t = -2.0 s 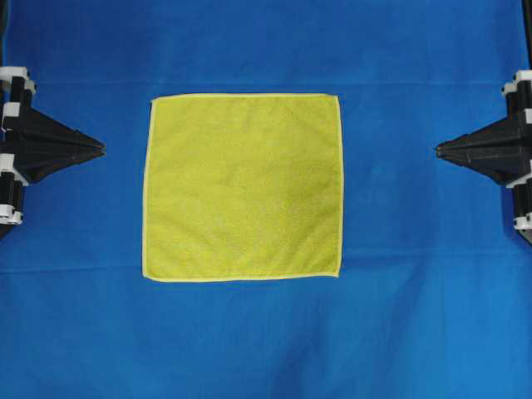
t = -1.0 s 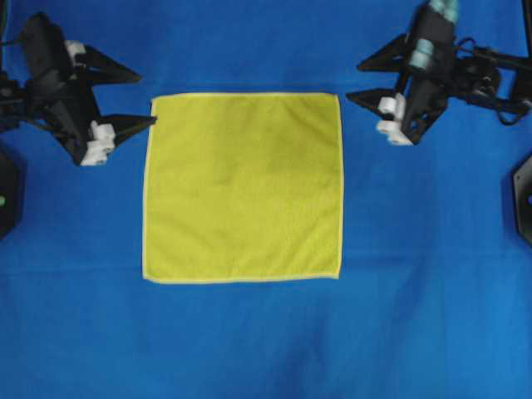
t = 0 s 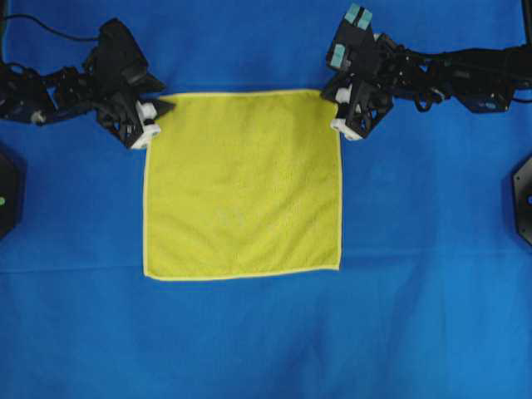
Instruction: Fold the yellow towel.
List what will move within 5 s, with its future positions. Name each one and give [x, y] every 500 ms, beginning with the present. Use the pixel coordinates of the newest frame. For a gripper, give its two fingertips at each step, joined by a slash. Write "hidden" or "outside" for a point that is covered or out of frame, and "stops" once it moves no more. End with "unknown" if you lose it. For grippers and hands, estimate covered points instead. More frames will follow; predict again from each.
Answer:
yellow towel: [243, 184] [243, 184] [244, 180] [244, 205] [245, 224] [244, 227] [244, 228] [244, 228] [244, 228] [244, 224] [249, 212]
robot's left gripper: [163, 80]/[177, 104] [174, 88]/[177, 93] [173, 90]/[175, 95] [175, 167]/[175, 173] [170, 255]/[169, 262] [174, 262]/[173, 269] [172, 259]/[163, 306] [179, 173]/[179, 217] [170, 170]/[173, 210] [169, 180]/[171, 201] [172, 188]/[172, 195]
robot's right gripper: [322, 97]/[331, 79] [323, 90]/[329, 77] [324, 84]/[330, 70] [320, 152]/[323, 136] [326, 230]/[326, 213] [328, 245]/[328, 228] [333, 275]/[329, 229] [323, 202]/[330, 160] [326, 195]/[336, 156] [329, 187]/[334, 167] [331, 187]/[334, 173]

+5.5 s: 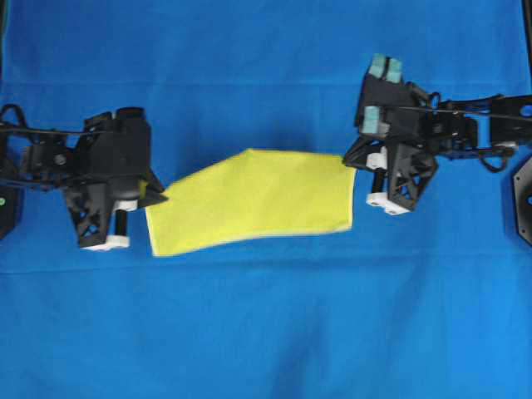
yellow towel: [254, 199] [257, 186] [273, 158] [289, 154] [339, 157] [375, 161] [336, 169] [310, 171] [305, 171] [295, 178] [289, 181]
robot's left gripper: [175, 195]/[175, 204] [177, 211]/[175, 220] [235, 253]/[232, 263] [289, 265]/[286, 275] [345, 266]/[342, 276] [389, 273]/[387, 282] [310, 265]/[309, 274] [292, 267]/[291, 276] [295, 250]/[287, 296] [263, 232]/[254, 286] [205, 183]/[195, 242]
robot's right gripper: [340, 167]/[343, 151] [341, 137]/[346, 121] [317, 47]/[325, 33] [282, 24]/[290, 9] [337, 29]/[346, 15] [377, 44]/[386, 30] [314, 56]/[321, 43] [287, 58]/[294, 44] [280, 69]/[298, 31] [291, 69]/[311, 25] [356, 81]/[375, 34]

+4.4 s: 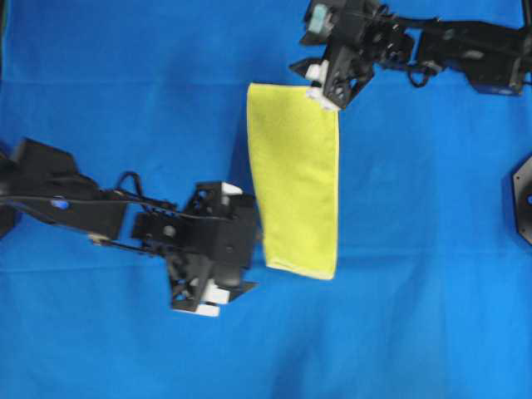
yellow towel: [296, 177] [290, 181] [288, 182] [288, 182] [288, 182] [287, 182] [287, 180] [287, 173] [286, 169] [286, 193] [285, 212]
robot's left gripper: [275, 239]/[265, 293] [216, 196]/[205, 254] [166, 143]/[161, 202] [170, 134]/[167, 193] [228, 73]/[240, 121] [255, 56]/[271, 96] [263, 75]/[266, 81] [260, 69]/[263, 75] [259, 59]/[262, 66] [255, 140]/[255, 147] [246, 235]/[245, 243]
robot's right gripper: [285, 71]/[304, 28] [344, 77]/[364, 30] [390, 111]/[407, 64] [384, 107]/[401, 60] [334, 90]/[354, 49] [320, 103]/[340, 68] [324, 97]/[332, 84] [323, 88]/[331, 74] [325, 77]/[333, 63] [324, 144]/[330, 128] [328, 215]/[331, 198]

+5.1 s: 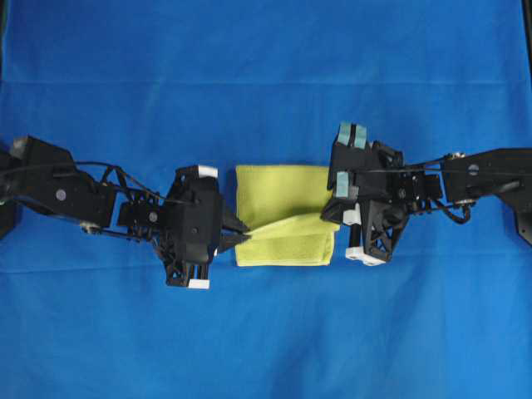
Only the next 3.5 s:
robot's left gripper: [245, 241]/[244, 249] [248, 243]/[246, 253] [251, 235]/[245, 266] [231, 222]/[224, 257] [155, 191]/[147, 230] [92, 160]/[87, 197] [85, 161]/[81, 196] [85, 161]/[81, 196]
robot's right gripper: [327, 221]/[330, 204] [322, 226]/[325, 209] [317, 243]/[323, 200] [324, 243]/[327, 195] [396, 208]/[395, 155] [436, 192]/[435, 143] stops

